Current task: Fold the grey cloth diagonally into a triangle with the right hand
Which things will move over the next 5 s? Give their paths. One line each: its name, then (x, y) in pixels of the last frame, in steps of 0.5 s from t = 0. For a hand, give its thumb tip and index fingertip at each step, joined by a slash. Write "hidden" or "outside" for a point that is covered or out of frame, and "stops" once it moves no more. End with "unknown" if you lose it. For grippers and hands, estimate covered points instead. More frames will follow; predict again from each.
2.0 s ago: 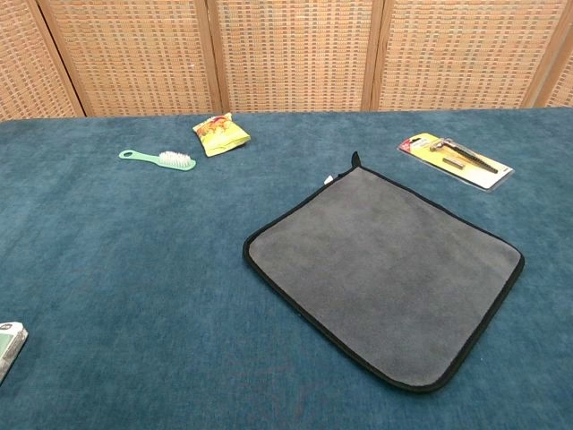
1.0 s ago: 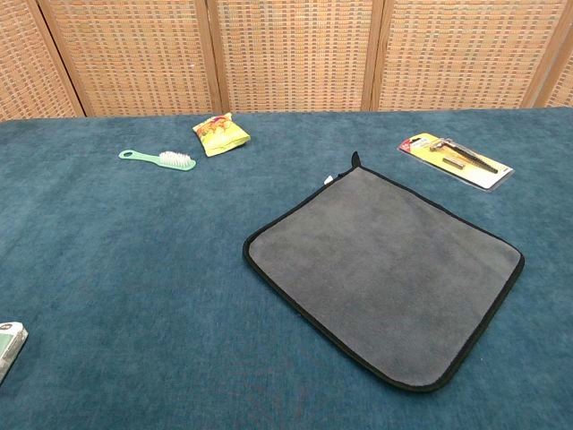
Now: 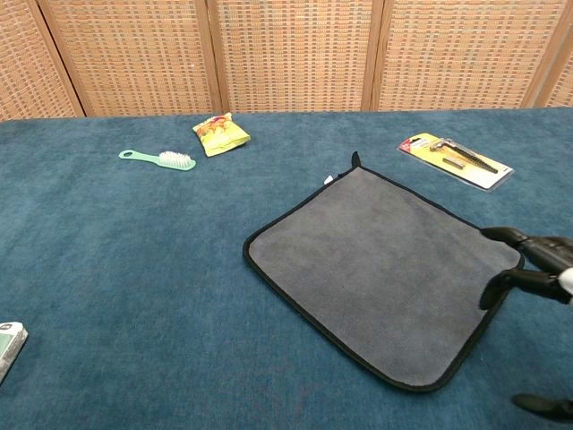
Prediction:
grey and green cloth: (387, 271) (387, 271) (387, 271) (387, 271) (387, 271) (387, 271) (387, 270) (387, 269) (387, 268) (385, 262) (383, 254)
right robot hand: (514, 400)/(483, 307) (458, 409)/(436, 324) (434, 405)/(419, 328) (421, 405)/(407, 332) (409, 394)/(397, 325) (409, 390)/(401, 323) (410, 374)/(417, 341) (413, 361)/(427, 346) (418, 348)/(431, 340) (410, 311)/(422, 302) (390, 261)/(400, 250)

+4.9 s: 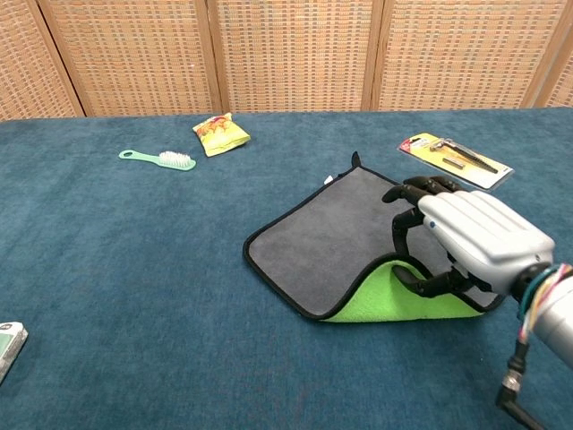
grey and green cloth: (383, 255) (381, 248) (380, 240) (379, 237) (378, 229) (377, 224) (376, 220) (375, 216) stops
right robot hand: (394, 268)/(404, 257) (376, 235)/(384, 224) (364, 208)/(371, 196) (356, 201)/(363, 190) (362, 183)/(367, 172) (364, 174)/(368, 163) (362, 169)/(366, 159) (364, 164)/(369, 154) stops

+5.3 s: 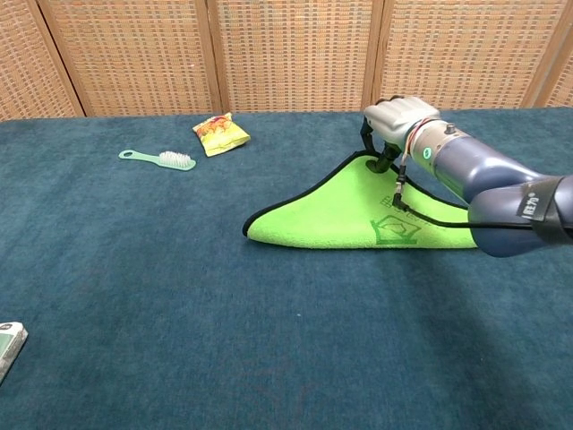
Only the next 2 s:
right robot hand: (367, 162)/(372, 152) (372, 178)/(356, 133) (387, 173)/(368, 100) (472, 175)/(451, 96) (571, 184)/(551, 106)

